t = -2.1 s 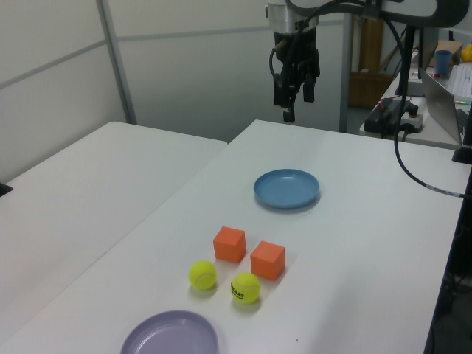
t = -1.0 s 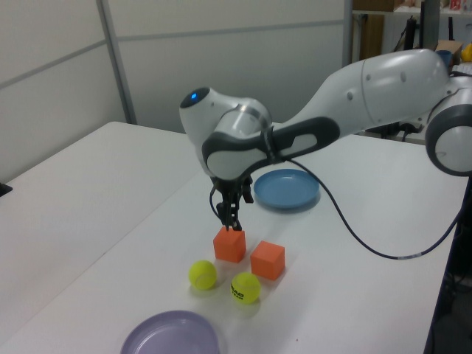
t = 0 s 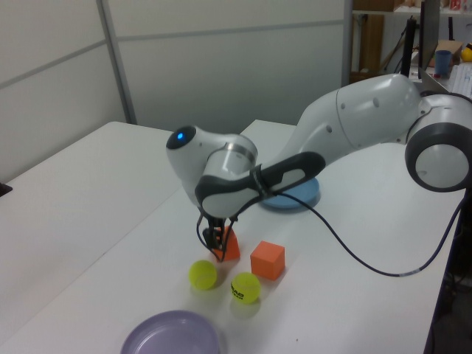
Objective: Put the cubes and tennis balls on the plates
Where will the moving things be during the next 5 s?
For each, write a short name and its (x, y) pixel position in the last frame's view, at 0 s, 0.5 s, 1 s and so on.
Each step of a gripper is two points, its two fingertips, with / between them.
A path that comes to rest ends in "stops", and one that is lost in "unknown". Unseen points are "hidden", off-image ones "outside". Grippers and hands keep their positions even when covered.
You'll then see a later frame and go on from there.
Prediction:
orange cube: (225, 244) (223, 243) (223, 243) (225, 243) (239, 208) (260, 186) (275, 189) stops
gripper: (234, 220)/(223, 248) (234, 209)/(224, 236) (232, 219)/(222, 246) (227, 233)/(220, 257) (227, 204)/(219, 222) (283, 177)/(274, 191) (275, 172)/(260, 193) (267, 173)/(254, 198) (273, 208)/(265, 237) (275, 239)/(268, 269) (273, 243)/(267, 273)

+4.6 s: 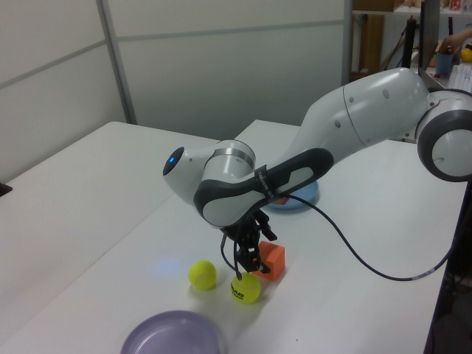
orange cube: (268, 260) (268, 259) (260, 221) (294, 186) (304, 179) (301, 184) stops
yellow tennis ball: (203, 274) (203, 274) (203, 274) (203, 274) (203, 274) (203, 274) (203, 274) (203, 274) (203, 274) (203, 275) (181, 290)
gripper: (274, 241)/(268, 272) (274, 247)/(270, 274) (270, 215)/(263, 234) (314, 175)/(303, 190) (312, 165)/(297, 181) (298, 153)/(278, 172) (231, 197)/(216, 224) (208, 238)/(196, 268) (205, 253)/(196, 285) (208, 263)/(201, 288) (187, 270)/(181, 295)

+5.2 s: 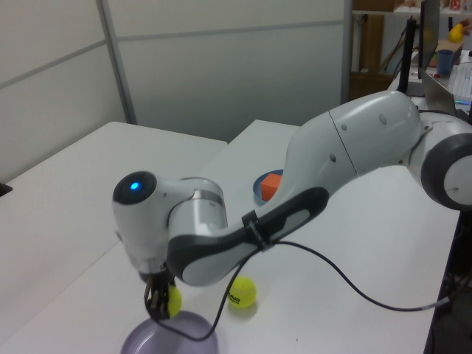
yellow tennis ball: (166, 301) (170, 318) (173, 323) (171, 321) stops
yellow tennis ball with black logo: (241, 292) (241, 292) (241, 292) (241, 292) (241, 292) (239, 287) (223, 277) (199, 321) (167, 344) (150, 353) (150, 353)
gripper: (171, 287)/(165, 315) (169, 291)/(159, 331) (233, 257)/(234, 296) (260, 264)/(263, 301) (239, 273)/(242, 309) (239, 272)/(241, 299) (221, 271)/(221, 296) (195, 302)/(197, 337) (197, 293)/(194, 336) (219, 206)/(204, 241) (268, 133)/(243, 156)

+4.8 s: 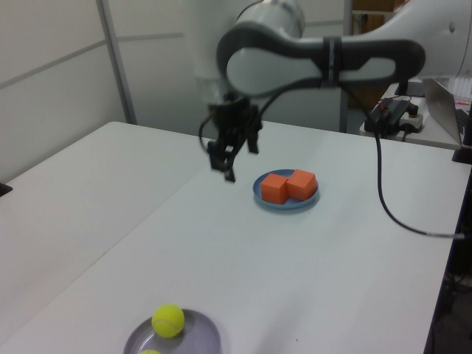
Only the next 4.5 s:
gripper: (254, 153)/(231, 180) (294, 120)/(267, 140) (301, 120)/(276, 140) (298, 125)/(275, 147) (294, 131)/(275, 153) (293, 131)/(277, 153) (294, 128)/(277, 151) (301, 126)/(284, 148) (309, 111)/(290, 130) (309, 108)/(290, 127)

